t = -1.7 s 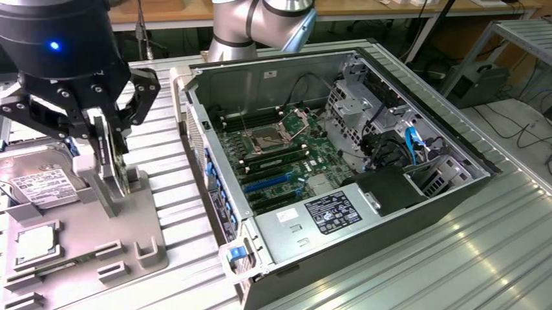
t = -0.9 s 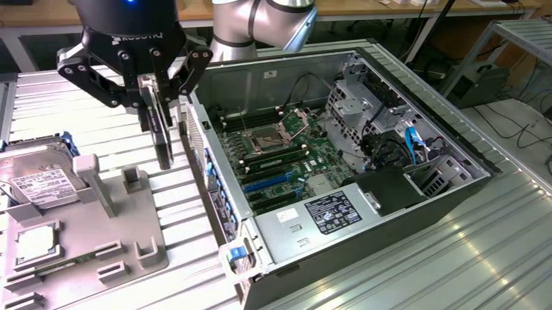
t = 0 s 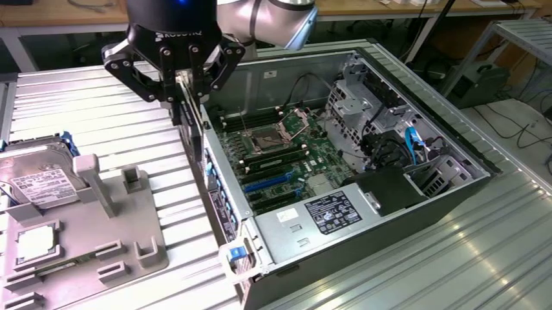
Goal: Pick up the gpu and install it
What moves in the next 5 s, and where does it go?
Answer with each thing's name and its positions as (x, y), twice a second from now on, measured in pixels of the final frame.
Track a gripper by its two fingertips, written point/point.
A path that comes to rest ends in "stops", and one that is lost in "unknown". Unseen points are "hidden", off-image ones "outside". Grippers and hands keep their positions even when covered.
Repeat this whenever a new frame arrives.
graphics card: (190, 118) (197, 117) (204, 116) (211, 114) (218, 112) (223, 111) (228, 110) (233, 110) (237, 108) (244, 107) (250, 106)
gripper: (196, 117)/(180, 120) (202, 116)/(187, 119) (209, 115)/(194, 118) (216, 113)/(202, 116) (223, 112)/(208, 115) (227, 111)/(213, 114) (232, 110)/(218, 113) (236, 110)/(222, 113) (240, 109)/(227, 112) (247, 108)/(234, 110) (253, 107)/(240, 109)

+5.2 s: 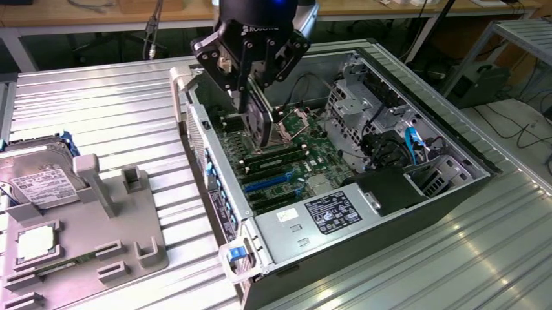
graphics card: (253, 105) (259, 104) (262, 103) (266, 102) (271, 101) (278, 100) (285, 98) (290, 97) (296, 96) (301, 94) (307, 93)
gripper: (256, 106)/(243, 109) (261, 106)/(248, 108) (264, 105)/(251, 108) (268, 105)/(255, 107) (275, 103)/(262, 106) (281, 102)/(269, 105) (288, 101)/(276, 103) (294, 100)/(282, 102) (299, 99)/(287, 101) (304, 98)/(292, 100) (310, 97)/(299, 99)

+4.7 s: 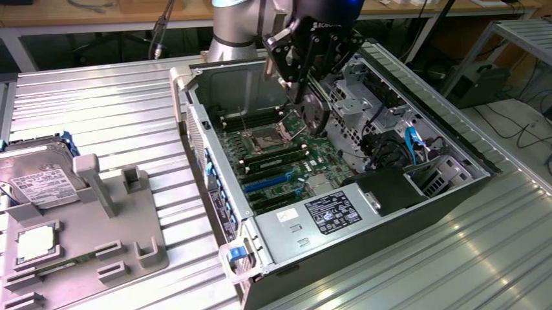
graphics card: (304, 94) (309, 93) (314, 92) (318, 90) stops
gripper: (306, 97)/(295, 100) (312, 96)/(301, 99) (318, 95)/(307, 98) (323, 94)/(313, 97) stops

